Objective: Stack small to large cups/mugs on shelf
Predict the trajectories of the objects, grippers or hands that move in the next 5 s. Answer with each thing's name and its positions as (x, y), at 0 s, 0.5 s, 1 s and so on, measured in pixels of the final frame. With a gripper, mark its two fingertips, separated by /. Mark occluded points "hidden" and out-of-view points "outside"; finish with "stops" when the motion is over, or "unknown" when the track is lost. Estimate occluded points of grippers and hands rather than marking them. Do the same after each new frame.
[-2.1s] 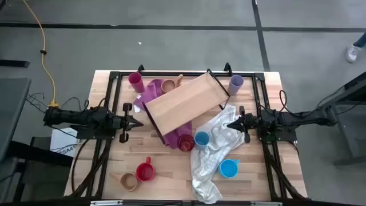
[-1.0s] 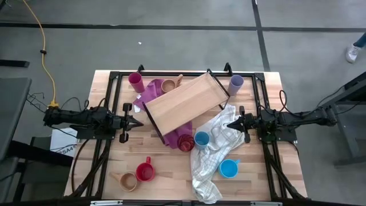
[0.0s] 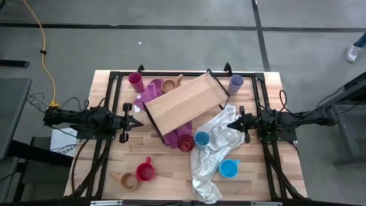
robot's right gripper: (226, 126)/(226, 126) (226, 126)/(226, 126) (226, 126)/(226, 126) (226, 125)/(226, 125) (228, 121)/(228, 121) (243, 110)/(243, 110) (269, 97)/(269, 97) (251, 91)/(251, 90) (214, 91)/(214, 91) (197, 96)/(197, 96) (197, 106)/(197, 106)

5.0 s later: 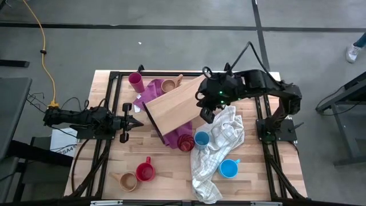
robot's right gripper: (197, 106)/(197, 106) (200, 106)/(200, 106) (207, 107)/(207, 107) (208, 107)/(208, 107) (210, 109)/(210, 109) (219, 97)/(219, 97) (224, 91)/(224, 91) (232, 85)/(232, 85) (239, 84)/(239, 84) (235, 84)/(235, 84) (234, 82)/(236, 81)

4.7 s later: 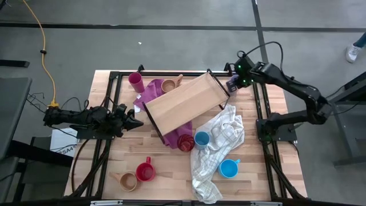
lavender plastic cup: (235, 85) (235, 85) (235, 85) (235, 85) (235, 85) (235, 85) (236, 86) (237, 87) (236, 86) (234, 82) (230, 76)
robot's right gripper: (235, 83)/(236, 83) (234, 80)/(236, 80) (232, 83)/(233, 82) (231, 84)/(233, 83) (231, 84)/(233, 83) (232, 85)/(234, 84) (233, 87)/(235, 86) (234, 87)/(234, 86) (233, 85)/(233, 85) (231, 83)/(231, 83) (231, 74)/(231, 74)

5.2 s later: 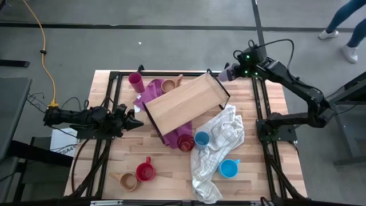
lavender plastic cup: (229, 73) (228, 65) (222, 72) (217, 80) (212, 86) (216, 87) (217, 89) stops
robot's right gripper: (231, 70)/(231, 70) (231, 63)/(231, 63) (227, 67)/(227, 67) (224, 71)/(224, 71) (216, 82)/(216, 82) (220, 81)/(220, 81) (217, 86)/(217, 86) (216, 87)/(216, 87) (216, 89)/(216, 89) stops

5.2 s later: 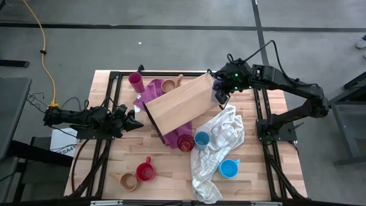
robot's left gripper: (143, 126)/(143, 126) (141, 121)/(141, 121) (111, 98)/(111, 98) (111, 83)/(111, 83) (113, 84)/(113, 84) (109, 83)/(109, 84) (109, 80)/(109, 80) (109, 75)/(109, 75) (105, 68)/(105, 68) (104, 68)/(104, 68) (107, 76)/(107, 76)
robot's right gripper: (213, 88)/(213, 87) (207, 73)/(208, 71) (208, 70)/(209, 68) (208, 71)/(208, 70) (208, 72)/(209, 71) (208, 73)/(208, 72) (207, 74)/(208, 72) (211, 72)/(211, 71) stops

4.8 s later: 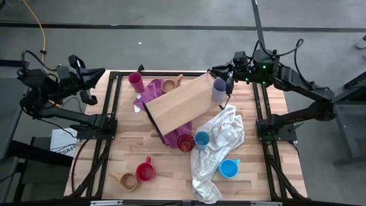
robot's left gripper: (106, 69)/(106, 69) (111, 93)/(111, 93) (143, 79)/(143, 79) (134, 62)/(134, 62) (130, 74)/(130, 74) (131, 79)/(131, 79) (135, 78)/(135, 78) (138, 78)/(138, 78) (137, 76)/(137, 76) (136, 77)/(138, 80) (137, 81)/(138, 83)

